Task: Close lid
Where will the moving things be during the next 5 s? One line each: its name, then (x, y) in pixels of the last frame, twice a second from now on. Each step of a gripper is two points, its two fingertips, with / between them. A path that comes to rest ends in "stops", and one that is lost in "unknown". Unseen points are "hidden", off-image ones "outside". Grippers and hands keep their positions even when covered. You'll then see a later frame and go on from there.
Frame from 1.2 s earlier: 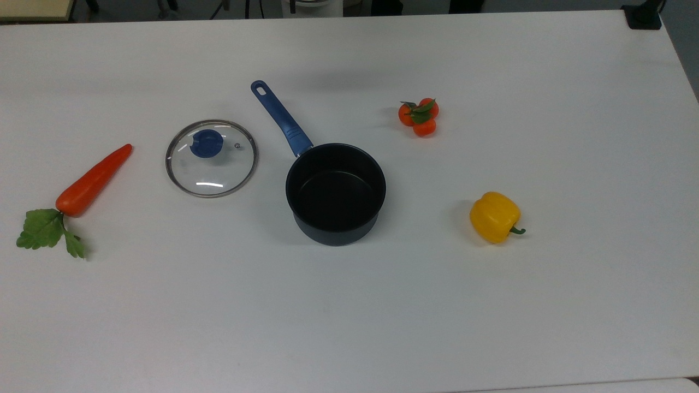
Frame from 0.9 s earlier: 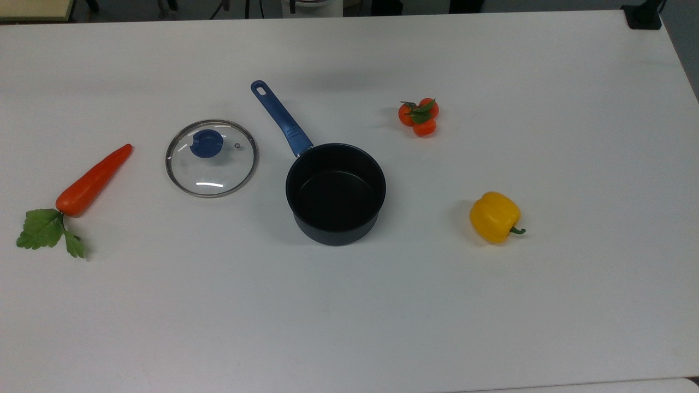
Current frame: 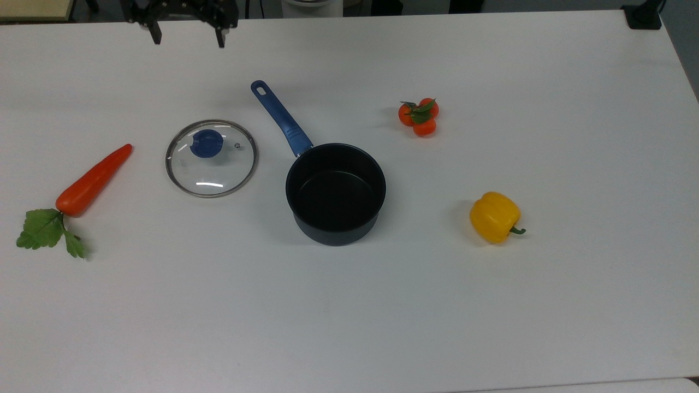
glass lid with blue knob: (212, 158) (212, 158) (212, 158) (212, 158) (212, 158) (212, 158) (212, 158) (210, 158) (202, 153) (213, 141) (287, 158)
gripper: (162, 39)/(220, 44) (158, 84)/(211, 89) (172, 129)/(222, 133) (180, 132)/(228, 134) (184, 137)/(225, 138) (188, 137)/(228, 141) (187, 141)/(227, 145) (193, 144)/(222, 147) (183, 137)/(214, 143) (183, 119)/(218, 126) (269, 138)/(308, 141)

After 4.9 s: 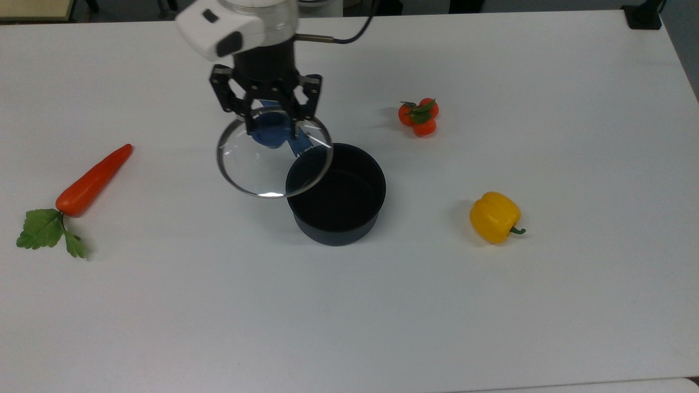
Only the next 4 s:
glass lid with blue knob: (275, 152) (322, 176) (332, 186) stops
gripper: (250, 132)/(288, 136) (303, 159)/(340, 160) (313, 172)/(348, 172) (319, 175)/(353, 175) (319, 176)/(353, 176) (318, 175)/(352, 176) (310, 173)/(360, 174) (277, 135)/(334, 140) (227, 46)/(288, 57)

